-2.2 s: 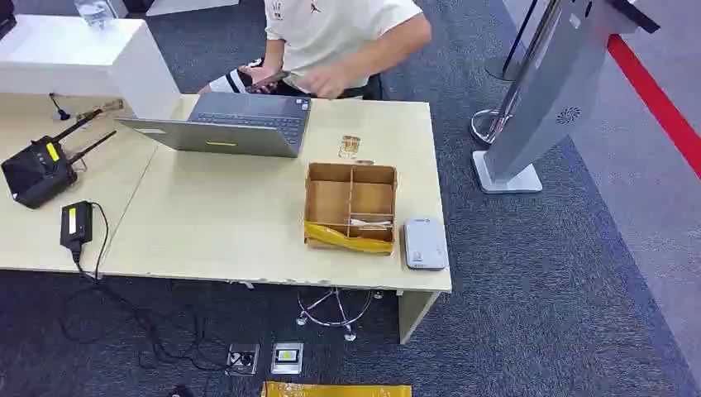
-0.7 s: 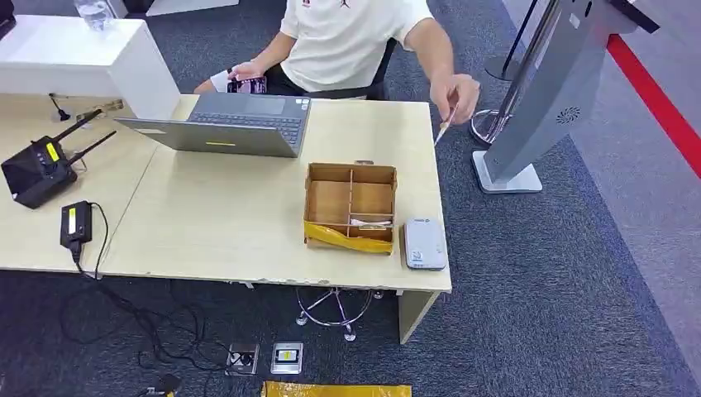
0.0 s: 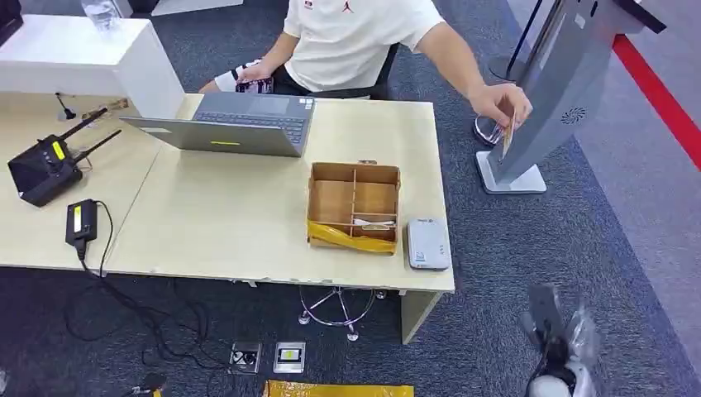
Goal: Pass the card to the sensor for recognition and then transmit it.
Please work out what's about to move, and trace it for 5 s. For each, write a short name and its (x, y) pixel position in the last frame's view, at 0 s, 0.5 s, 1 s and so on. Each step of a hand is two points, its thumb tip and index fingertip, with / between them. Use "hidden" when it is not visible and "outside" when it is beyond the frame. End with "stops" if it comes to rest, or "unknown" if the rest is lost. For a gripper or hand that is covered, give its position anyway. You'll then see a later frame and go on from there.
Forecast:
yellow printed card: (508, 134) (479, 100) (445, 104) (412, 109) (388, 116) (392, 147) (391, 174) (389, 182) hidden (451, 169) (442, 188)
right robot hand: (528, 320)/(579, 303) outside outside outside (420, 174)/(435, 82) (407, 179)/(402, 96) (399, 186)/(381, 112) (400, 185)/(385, 132) (415, 175)/(411, 150) (449, 175)/(455, 157) (453, 193)/(462, 178)
human hand on the right: (505, 123)/(518, 120) (469, 86)/(473, 79) (434, 90)/(440, 88) (400, 95)/(407, 97) (373, 101)/(382, 107) (379, 134)/(388, 138) (381, 161)/(389, 165) (382, 167)/(390, 169) (369, 128)/(374, 128) (324, 41)/(323, 38) (306, 7)/(302, 2)

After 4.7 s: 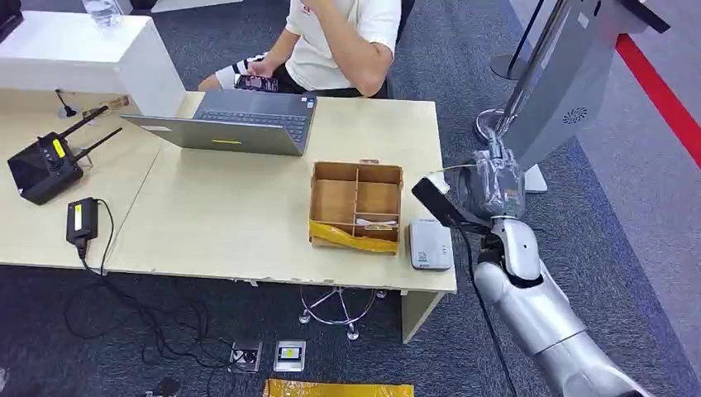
yellow printed card: (451, 169) (435, 200) (423, 226) (424, 230) (450, 200) (450, 172) (424, 160) (408, 152) (374, 147) (347, 145) (344, 148)
right robot hand: (463, 175)/(473, 160) (447, 205)/(455, 189) (433, 229)/(439, 214) (429, 236)/(435, 221) (453, 206)/(459, 191) (455, 178)/(459, 161) (428, 167)/(430, 147) (413, 162)/(416, 134) (410, 190)/(444, 135) (400, 232)/(444, 161) (377, 267)/(401, 196)
human hand on the right: (307, 7)/(302, 2) (306, 7)/(301, 2) (308, 11)/(303, 7) (322, 33)/(317, 36) (329, 35)/(326, 42) (347, 62)/(348, 69) (375, 114)/(382, 123) (392, 145)/(404, 153) (364, 142)/(370, 151) (333, 111)/(334, 119) (319, 70)/(317, 77)

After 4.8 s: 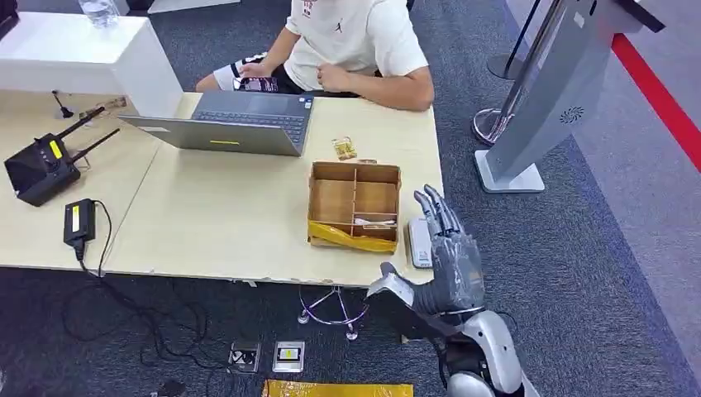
right robot hand: (387, 267)/(416, 194) (362, 268)/(377, 198) (338, 269)/(338, 201) (330, 262)/(322, 197) (334, 253)/(325, 191) (340, 251)/(331, 190) (347, 246)/(338, 195) (354, 239)/(348, 205) (361, 236)/(357, 210) (366, 231)/(362, 209) (368, 223)/(365, 198)
human hand on the right: (321, 67)/(319, 75) (317, 75)/(314, 81) (313, 83)/(309, 87) stops

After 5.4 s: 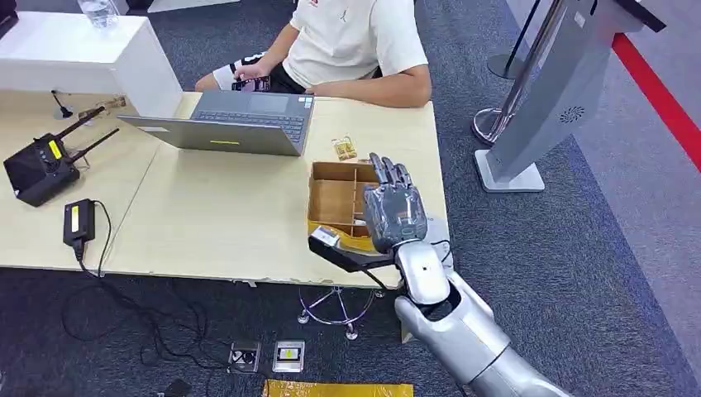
brown and white card: (376, 224) (376, 224) (376, 224) (376, 224) (376, 224) (376, 224) (376, 224) (375, 228) (375, 227) (382, 194) (390, 154)
right robot hand: (369, 217)/(367, 190) (373, 223)/(376, 170) (366, 249)/(363, 183) (368, 252)/(366, 190) (373, 248)/(372, 199) (374, 246)/(374, 205) (372, 248)/(372, 206) (376, 234)/(376, 218) (375, 232)/(376, 217) (375, 200)/(379, 184) (380, 164)/(386, 147)
human hand on the right: (310, 87)/(306, 91) (310, 87)/(306, 91) (310, 87)/(306, 91) (310, 87)/(306, 91) (310, 87)/(306, 91) (310, 87)/(306, 91) (310, 87)/(306, 91) (310, 87)/(306, 91) (310, 87)/(306, 91) (311, 69)/(307, 75) (339, 70)/(342, 82)

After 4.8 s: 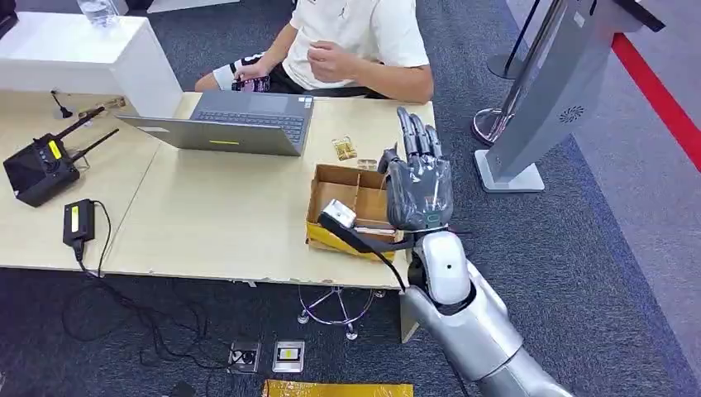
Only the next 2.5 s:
brown and white card: (392, 160) (387, 146) (380, 158) (390, 161) (398, 164) (401, 166)
right robot hand: (381, 169)/(388, 152) (378, 156)/(384, 138) (388, 160)/(391, 134) (404, 152)/(414, 101) (492, 176)/(527, 117) (608, 219)/(676, 171)
human hand on the right: (312, 44)/(309, 53) (379, 109)/(392, 127) (380, 146)/(377, 163) (391, 150)/(394, 168) (400, 151)/(403, 168) (404, 149)/(402, 165)

